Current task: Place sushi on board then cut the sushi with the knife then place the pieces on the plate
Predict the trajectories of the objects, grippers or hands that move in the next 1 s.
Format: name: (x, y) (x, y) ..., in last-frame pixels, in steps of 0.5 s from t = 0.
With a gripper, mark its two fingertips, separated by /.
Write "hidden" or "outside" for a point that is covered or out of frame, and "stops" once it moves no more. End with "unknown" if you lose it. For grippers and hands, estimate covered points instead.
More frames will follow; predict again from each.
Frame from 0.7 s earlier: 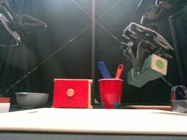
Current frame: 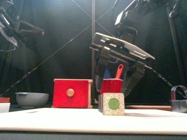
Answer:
left gripper: (44, 32)/(43, 34) (46, 27)/(45, 30) (48, 26)/(48, 28)
right gripper: (98, 92)/(123, 96) (142, 60)/(151, 68) (122, 67)/(128, 73)

